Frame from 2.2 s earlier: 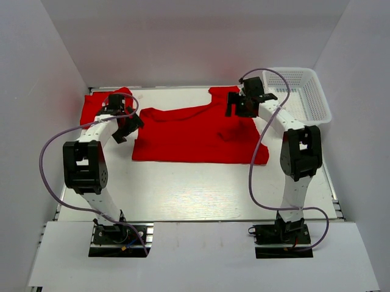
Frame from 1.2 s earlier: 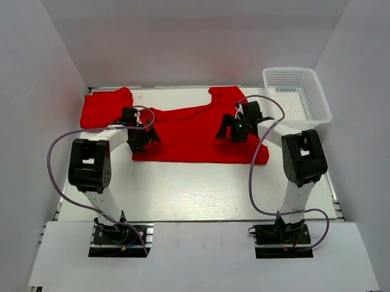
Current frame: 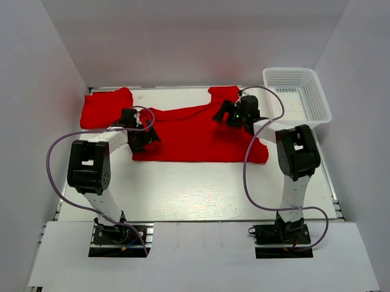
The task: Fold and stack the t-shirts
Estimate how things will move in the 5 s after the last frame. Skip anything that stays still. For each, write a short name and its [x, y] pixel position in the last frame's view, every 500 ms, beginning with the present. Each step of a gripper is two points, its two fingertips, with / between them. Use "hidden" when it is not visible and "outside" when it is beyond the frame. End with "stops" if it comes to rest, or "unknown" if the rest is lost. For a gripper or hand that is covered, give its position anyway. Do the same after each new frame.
red t-shirt: [204, 131] [204, 131] [205, 142] [205, 153] [206, 159] [206, 162] [206, 162] stops
robot's left gripper: [145, 150]/[160, 141] [144, 150]/[160, 141] [143, 153]/[159, 145] [143, 173]/[159, 164] [134, 158]/[152, 148] [140, 149]/[153, 142] [146, 150]/[156, 145] [149, 143]/[156, 140] [152, 139]/[152, 139] [151, 130]/[151, 130] [151, 131]/[151, 131]
robot's right gripper: [213, 118]/[226, 121] [214, 111]/[228, 113] [226, 144]/[241, 147] [234, 167]/[249, 173] [236, 160]/[252, 162] [235, 132]/[252, 133] [234, 133]/[251, 135] [233, 135]/[250, 136] [232, 136]/[249, 137] [232, 136]/[249, 137] [230, 117]/[247, 117]

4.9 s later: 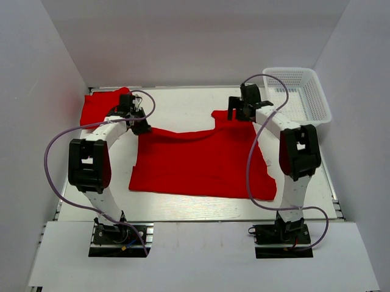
red t-shirt: [205, 159] [205, 159] [205, 159] [205, 159] [206, 157] [206, 157] [205, 159] [205, 163] [204, 166] [204, 168] [204, 169]
robot's left gripper: [151, 131]/[151, 131] [151, 131]/[151, 131] [151, 134]/[151, 134] [151, 136]/[151, 136] [151, 136]/[151, 136] [152, 130]/[152, 130] [151, 132]/[151, 132] [144, 144]/[144, 144] [140, 154]/[140, 154] [130, 166]/[144, 161] [123, 153]/[143, 145]
robot's right gripper: [230, 117]/[247, 118] [231, 116]/[247, 117] [231, 116]/[246, 118] [237, 117]/[237, 117] [240, 110]/[240, 110] [245, 113]/[245, 113] [247, 119]/[247, 119] [254, 131]/[254, 131] [254, 146]/[254, 146] [253, 164]/[254, 165] [250, 164]/[268, 166]

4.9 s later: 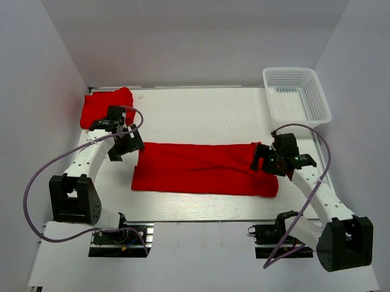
robot's left gripper: [122, 160]/[142, 152] [143, 150]/[160, 143] [147, 161]/[164, 154] [146, 164]/[163, 157] [146, 164]/[163, 157] [146, 164]/[163, 157] [145, 164]/[162, 157] [145, 163]/[162, 156] [145, 163]/[162, 156] [145, 163]/[162, 156] [140, 161]/[157, 154]
robot's right gripper: [251, 167]/[269, 170] [236, 156]/[252, 153] [222, 159]/[237, 153] [223, 158]/[239, 153] [230, 157]/[242, 154] [236, 155]/[238, 154] [234, 146]/[234, 146] [234, 169]/[234, 169] [239, 164]/[239, 164] [237, 173]/[237, 173] [224, 187]/[237, 178]

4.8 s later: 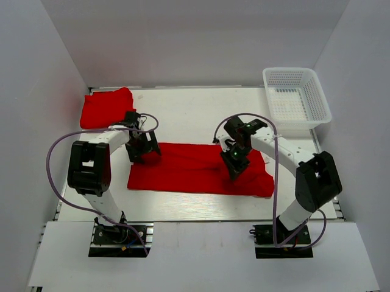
red t-shirt: [200, 169] [196, 168] [195, 167] [194, 165] [191, 159] [190, 155] [195, 155] [197, 154] [198, 149] [202, 140] [207, 134]
robot's left gripper: [142, 162]/[160, 155] [138, 160]/[156, 153] [137, 160]/[155, 153] [136, 161]/[153, 154] [147, 184]/[164, 176] [177, 202]/[191, 197] [201, 174]/[212, 179] [149, 137]/[170, 134] [129, 160]/[147, 152] [133, 165]/[151, 157] [145, 158]/[162, 154]
robot's right gripper: [231, 180]/[233, 179] [221, 178]/[234, 169] [216, 167]/[232, 165] [222, 167]/[237, 169] [208, 126]/[221, 129] [196, 107]/[206, 111] [204, 108]/[217, 107] [203, 112]/[219, 109] [195, 125]/[212, 124] [198, 111]/[213, 110] [200, 110]/[215, 107]

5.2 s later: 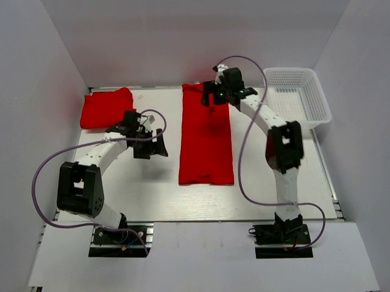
red t-shirt: [207, 134] [207, 134] [207, 134] [206, 134] [206, 135] [206, 128] [206, 121] [206, 118] [206, 116] stops
robot's left gripper: [150, 158]/[168, 155] [165, 171]/[183, 172] [167, 177]/[184, 178] [178, 177]/[184, 177] [182, 180]/[182, 180] [189, 160]/[189, 160] [183, 140]/[183, 140] [185, 126]/[185, 126] [185, 115]/[185, 115] [187, 111]/[187, 111] [177, 114]/[187, 113]
robot's right gripper: [202, 101]/[217, 98] [226, 158]/[242, 158] [225, 177]/[240, 178] [228, 180]/[232, 181] [230, 180]/[230, 180] [229, 160]/[229, 160] [231, 141]/[231, 141] [232, 129]/[232, 129] [231, 117]/[231, 117] [230, 117]/[230, 117] [226, 112]/[229, 113]

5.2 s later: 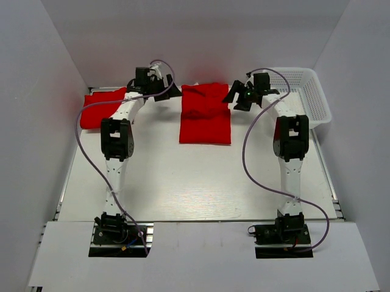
red t-shirt: [205, 114] [205, 114] [205, 114] [205, 113] [205, 113] [205, 113] [205, 113] [205, 114] [204, 130] [203, 145] [201, 150]
robot's left gripper: [170, 97]/[182, 94] [167, 106]/[181, 104] [189, 117]/[202, 119] [190, 111]/[205, 112] [184, 99]/[200, 100] [170, 115]/[187, 115] [172, 134]/[188, 134] [178, 140]/[188, 140] [184, 146]/[184, 146] [179, 173]/[179, 173] [177, 153]/[177, 153]
robot's right gripper: [222, 101]/[234, 106] [225, 109]/[238, 113] [222, 127]/[235, 130] [223, 125]/[236, 128] [226, 128]/[240, 130] [225, 135]/[239, 138] [220, 139]/[233, 144] [218, 137]/[229, 141] [224, 145]/[225, 145] [232, 174]/[232, 174] [232, 160]/[232, 160]

